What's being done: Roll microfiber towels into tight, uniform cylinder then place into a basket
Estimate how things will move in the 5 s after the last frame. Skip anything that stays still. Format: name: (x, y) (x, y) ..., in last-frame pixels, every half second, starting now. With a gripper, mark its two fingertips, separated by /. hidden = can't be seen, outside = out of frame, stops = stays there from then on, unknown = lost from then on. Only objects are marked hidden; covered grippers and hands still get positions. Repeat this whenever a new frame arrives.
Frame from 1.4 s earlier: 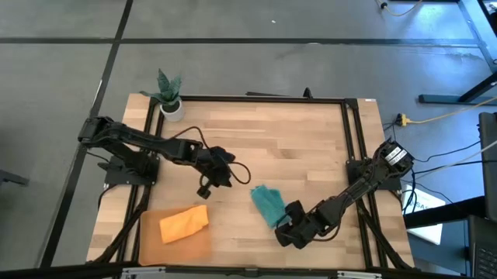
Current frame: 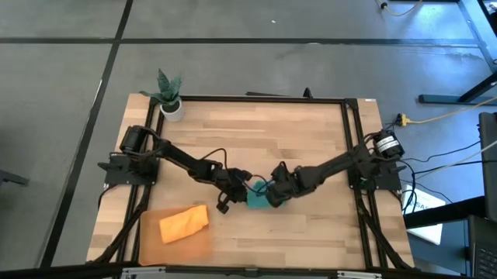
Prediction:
robot's left gripper: (248, 201)/(248, 201) (245, 199)/(245, 199) (240, 191)/(240, 191) (238, 180)/(238, 180) (236, 179)/(236, 179) (235, 178)/(235, 178) (235, 177)/(235, 177) (235, 177)/(235, 177) (224, 178)/(224, 178) (213, 177)/(213, 177) (210, 183)/(210, 183)
robot's right gripper: (277, 188)/(282, 184) (276, 177)/(280, 172) (272, 197)/(274, 190) (267, 208)/(267, 201) (262, 202)/(264, 196) (261, 204)/(262, 192) (263, 197)/(263, 184) (262, 195)/(264, 183) (261, 191)/(262, 188) stops

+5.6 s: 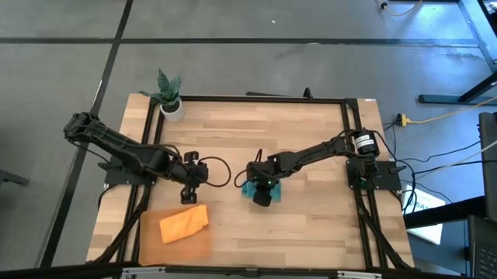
teal microfiber towel: (262, 191) (249, 188) (237, 186) (218, 197) (199, 208) (179, 219) (183, 226) (185, 229) (193, 222) (199, 220) (200, 221)
orange microfiber towel: (184, 223) (184, 223) (184, 223) (184, 223) (184, 223) (184, 223) (184, 223) (184, 223) (190, 214) (194, 207) (195, 206)
shallow orange basket: (175, 236) (175, 236) (175, 236) (175, 236) (175, 236) (175, 236) (175, 236) (176, 235) (183, 224) (188, 218) (189, 217)
robot's left gripper: (204, 182)/(204, 182) (203, 182)/(203, 182) (188, 181)/(188, 181) (170, 172)/(170, 172) (161, 166)/(161, 166) (160, 164)/(160, 164) (162, 161)/(162, 161) (162, 161)/(162, 161) (163, 161)/(163, 161) (164, 175)/(164, 175) (164, 175)/(164, 175)
robot's right gripper: (259, 192)/(260, 191) (254, 191)/(255, 190) (235, 187)/(235, 186) (214, 187)/(214, 186) (186, 198)/(186, 197) (175, 219)/(175, 217) (185, 233)/(184, 232) (182, 232)/(182, 231) (191, 226)/(190, 225) (199, 222)/(199, 221) (198, 225)/(197, 219)

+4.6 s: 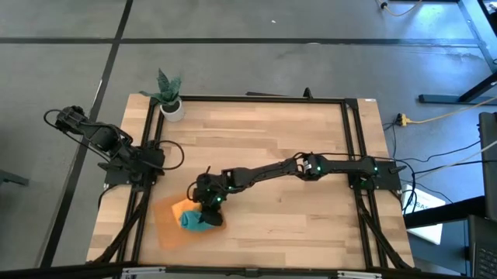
robot's left gripper: (164, 175)/(164, 175) (164, 175)/(164, 175) (164, 175)/(164, 175) (165, 173)/(165, 173) (177, 166)/(177, 166) (171, 145)/(171, 145) (162, 138)/(162, 138) (179, 147)/(179, 147) (193, 160)/(193, 160) stops
robot's right gripper: (199, 222)/(199, 221) (198, 226)/(197, 219) (200, 220)/(199, 215) (195, 203)/(192, 197) (210, 171)/(209, 166) (230, 143)/(230, 142) (246, 131)/(246, 131) (259, 124)/(259, 123) (267, 126)/(267, 126) (283, 130)/(283, 130) (295, 142)/(295, 142)

